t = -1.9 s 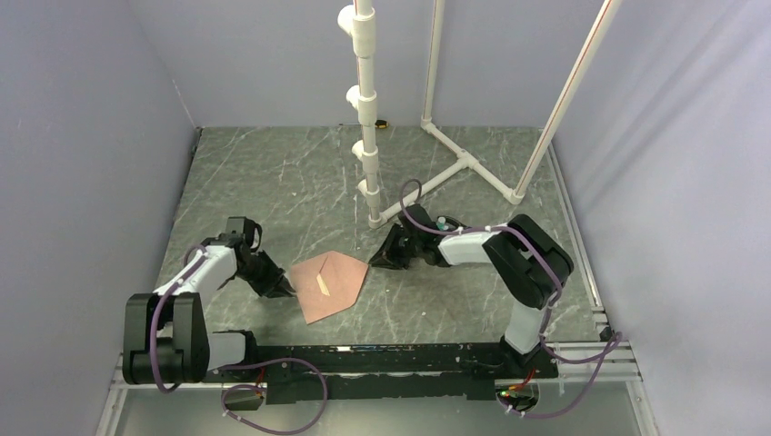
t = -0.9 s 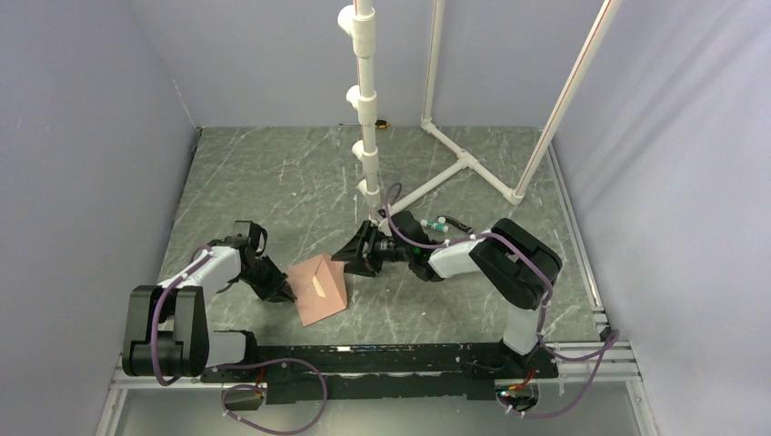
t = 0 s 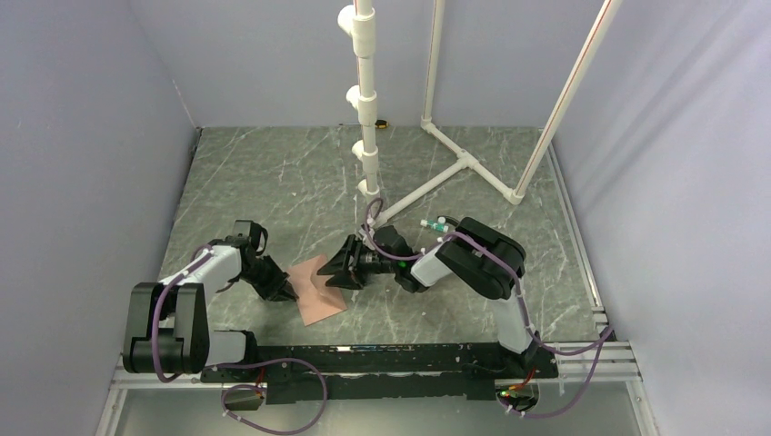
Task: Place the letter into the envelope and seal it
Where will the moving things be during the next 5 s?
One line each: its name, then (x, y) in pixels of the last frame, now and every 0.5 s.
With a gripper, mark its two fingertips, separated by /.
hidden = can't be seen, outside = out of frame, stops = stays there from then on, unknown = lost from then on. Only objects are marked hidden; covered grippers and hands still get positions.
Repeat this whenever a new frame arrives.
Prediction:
robot's left gripper: (294, 298)/(296, 296) (293, 291)/(295, 289) (301, 270)/(302, 268) (307, 296)/(307, 296) (319, 300)/(319, 300) (312, 286)/(314, 283) (301, 301)/(313, 290) (303, 301)/(310, 295) (307, 300)/(307, 300) stops
robot's right gripper: (317, 273)/(325, 283) (319, 276)/(324, 280) (316, 281)/(322, 283) (318, 285)/(324, 285) (326, 295)/(333, 290) (339, 302)/(346, 295) (330, 301)/(339, 291) (316, 300)/(324, 290) (312, 297)/(315, 293) stops

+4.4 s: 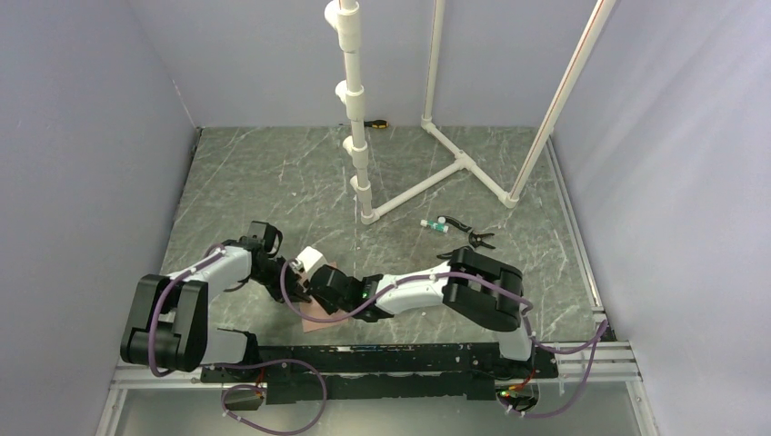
robot's right gripper: (318, 298)/(321, 295) (315, 294)/(319, 290) (317, 283)/(319, 281) (321, 274)/(323, 273) (324, 266)/(326, 265) (328, 283)/(333, 280) (319, 293)/(322, 289) (321, 302)/(323, 298) (329, 314)/(332, 308) (325, 313)/(329, 307) (332, 325)/(336, 317)

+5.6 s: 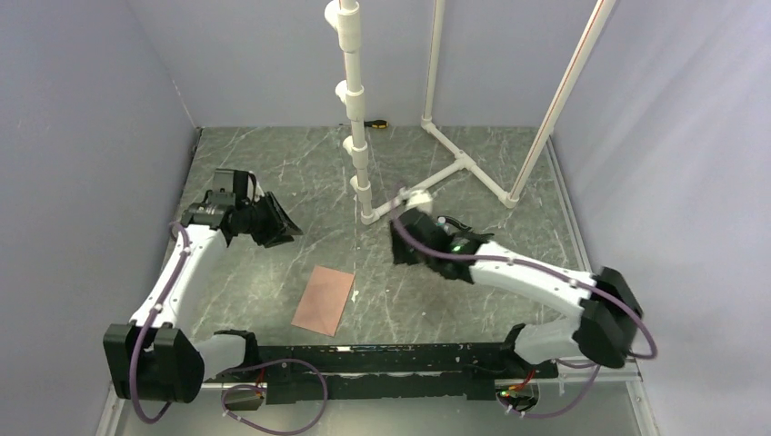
green and white glue stick: hidden (435, 225) (435, 225) (434, 226) (434, 228) (435, 230) (417, 216) (361, 224) (354, 208) (351, 207) (351, 203)
robot's left gripper: (293, 238)/(301, 232) (261, 224)/(291, 210) (260, 218)/(290, 205) (262, 212)/(292, 200) (265, 212)/(295, 200) (267, 212)/(296, 199) (294, 207)/(315, 199) (345, 202)/(352, 215) (351, 197)/(352, 206) (355, 194)/(355, 200) (357, 195)/(357, 196)
robot's right gripper: (393, 249)/(410, 245) (436, 235)/(457, 233) (427, 228)/(441, 222) (423, 227)/(434, 220) (427, 231)/(438, 224) (434, 234)/(438, 232) (418, 220)/(421, 219) (362, 229)/(363, 226) (352, 214)/(352, 211) (348, 213)/(348, 210) (348, 214)/(348, 207)

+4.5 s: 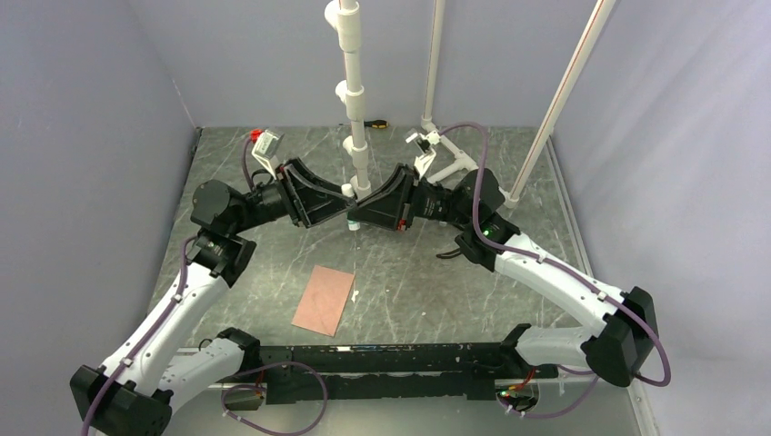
green and white glue stick: (351, 207) (351, 203) (351, 198) (349, 195) (347, 191) (345, 188) (341, 180) (336, 175) (322, 170) (313, 162) (320, 158)
robot's left gripper: (356, 194)/(356, 200) (357, 194)/(357, 195) (357, 191)/(357, 192) (357, 189)/(357, 192) (360, 189)/(361, 191) (359, 186)/(360, 187) (351, 170)/(351, 172) (348, 169)/(347, 170) (331, 161)/(332, 159) (315, 164)/(318, 160) (326, 151)/(327, 151)
robot's right gripper: (348, 212)/(348, 210) (348, 215)/(348, 207) (348, 221)/(348, 214) (348, 216)/(348, 213) (347, 211)/(348, 209) (347, 215)/(350, 205) (349, 199)/(346, 193) (343, 193)/(342, 191) (334, 184)/(337, 178) (324, 178)/(329, 171) (352, 195)/(365, 176)

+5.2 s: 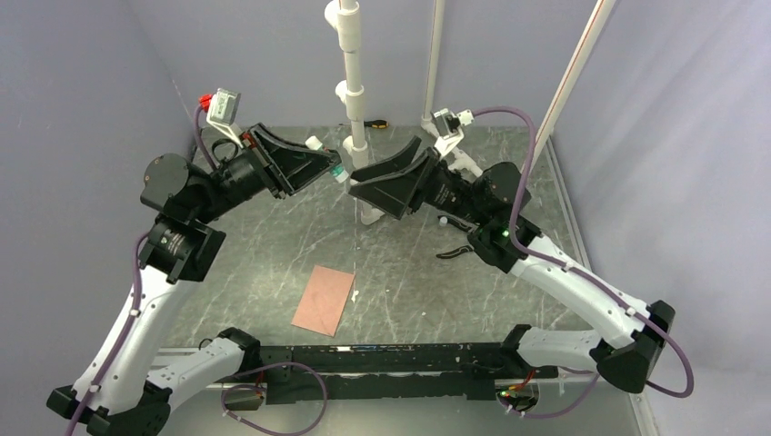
green and white glue stick: (328, 159) (328, 152) (326, 146) (322, 152) (335, 173) (336, 171) (333, 161) (337, 156) (349, 150) (348, 151) (343, 161)
robot's left gripper: (337, 152)/(338, 154) (343, 151)/(343, 153) (334, 137)/(336, 137) (326, 145)/(330, 145) (350, 175)/(350, 180) (350, 177)/(349, 182) (337, 147)/(340, 149) (347, 153)/(352, 156) (351, 152)/(355, 158) (353, 154)/(354, 157) (345, 164)/(347, 165)
robot's right gripper: (351, 186)/(352, 173) (334, 176)/(334, 175) (330, 159)/(333, 154) (327, 176)/(351, 146) (345, 202)/(350, 184) (341, 199)/(341, 197) (333, 168)/(336, 165) (332, 177)/(335, 175) (348, 168)/(350, 167) (343, 174)/(345, 172) (340, 193)/(357, 182)

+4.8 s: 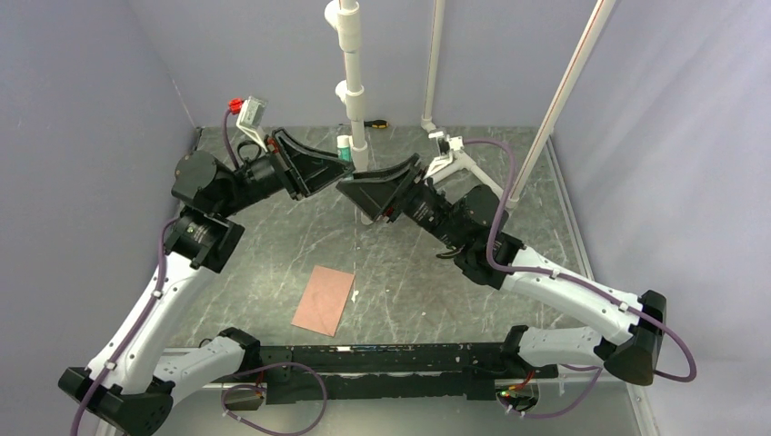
green and white glue stick: (346, 157) (338, 172) (330, 188) (331, 189) (331, 189) (352, 208) (366, 226) (369, 229) (366, 232) (360, 239) (354, 240)
small white glue cap: hidden hidden hidden (443, 221) (441, 222) (421, 210) (399, 210) (383, 214) (377, 219) (370, 228) (364, 230)
robot's left gripper: (351, 161)/(352, 162) (329, 181)/(332, 182) (332, 189)/(336, 190) (334, 190)/(337, 191) (335, 191)/(338, 192) (354, 211)/(356, 213) (370, 230)/(370, 233) (374, 231)/(374, 234) (371, 233)/(371, 236) (363, 243)/(363, 246) (356, 238)/(357, 242)
robot's right gripper: (339, 182)/(347, 175) (410, 204)/(433, 209) (442, 229)/(463, 235) (435, 217)/(450, 220) (441, 218)/(446, 219) (424, 204)/(428, 204) (398, 205)/(400, 205) (385, 209)/(387, 208) (379, 212)/(381, 211) (369, 229)/(372, 228) (361, 230)/(364, 228)

